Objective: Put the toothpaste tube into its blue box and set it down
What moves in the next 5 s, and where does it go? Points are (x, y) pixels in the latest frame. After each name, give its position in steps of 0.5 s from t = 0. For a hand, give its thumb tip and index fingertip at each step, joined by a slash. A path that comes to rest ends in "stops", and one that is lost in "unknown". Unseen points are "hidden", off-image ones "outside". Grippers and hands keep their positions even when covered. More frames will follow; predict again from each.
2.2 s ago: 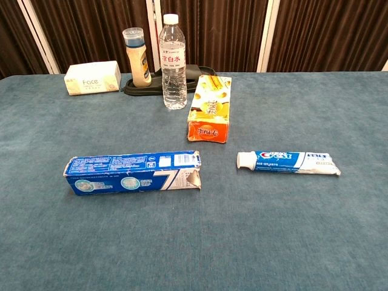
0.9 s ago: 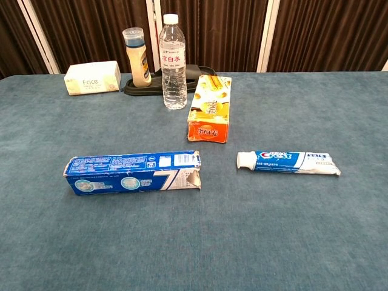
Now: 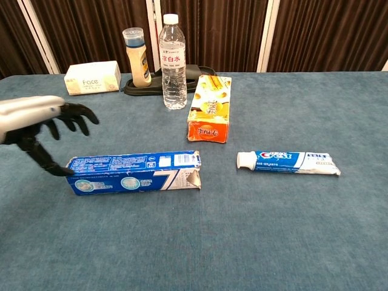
blue toothpaste box: (133, 173) (135, 174) (138, 175) (108, 146) (54, 87) (23, 58) (13, 55) (12, 53) (11, 52) (12, 53) (33, 58)
Crest toothpaste tube: (288, 162) (288, 162) (288, 162) (288, 162) (288, 162) (288, 162) (288, 162) (288, 162) (288, 162) (291, 163) (307, 116)
left robot hand: (73, 173)/(98, 122) (106, 178)/(122, 138) (133, 183)/(141, 153) (103, 157)/(111, 124) (36, 103)/(37, 65) outside outside outside outside outside (16, 73)/(16, 32)
right robot hand: outside outside outside outside outside outside (315, 175)/(287, 130) (316, 181)/(290, 139) (311, 176)/(295, 152) (306, 176)/(301, 154) (328, 131)/(321, 105)

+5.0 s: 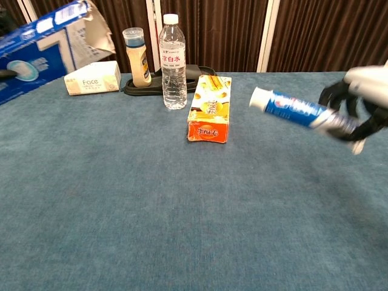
blue toothpaste box: (33, 58) (86, 62) (126, 54) (159, 43) (194, 40) (220, 32) (234, 30) (243, 31) (250, 32) (256, 28) (267, 24)
Crest toothpaste tube: (307, 116) (343, 35) hidden hidden hidden hidden hidden hidden hidden hidden hidden
left robot hand: (16, 73)/(16, 32) (71, 78)/(78, 39) (112, 71)/(116, 31) (145, 62)/(143, 22) (179, 60)/(177, 18) (205, 51)/(201, 9) (218, 48)/(214, 6) (227, 49)/(223, 7) (234, 49)/(230, 7) (241, 45)/(237, 3) (252, 41)/(247, 0)
right robot hand: (328, 131)/(321, 105) (366, 53)/(359, 17) outside outside outside outside outside outside outside outside outside

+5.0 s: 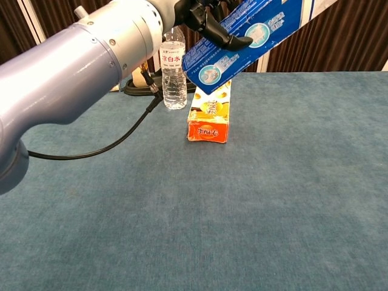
blue toothpaste box: (267, 24) (277, 21) (285, 12) (295, 13) (303, 10) (306, 4) (310, 2) (310, 2) (286, 6) (264, 5) (250, 3)
left robot hand: (252, 41)/(247, 0) (263, 37)/(257, 0) (272, 25)/(266, 0) (282, 27)/(276, 0) (293, 20)/(285, 0) (304, 7)/(295, 0) (315, 0)/(305, 0) (324, 0)/(314, 0) outside outside outside

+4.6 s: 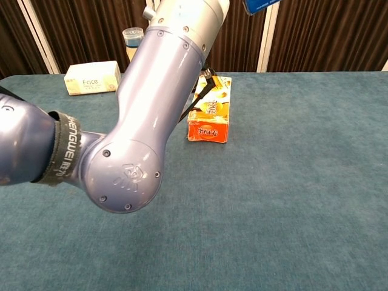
blue toothpaste box: (259, 4) (247, 2) hidden hidden hidden hidden (101, 13) (128, 66) (135, 128) (138, 169) (135, 171)
left robot hand: outside outside outside outside outside outside outside (116, 72)/(110, 40) (127, 133)/(126, 107) (129, 174)/(133, 148) (101, 164)/(109, 111)

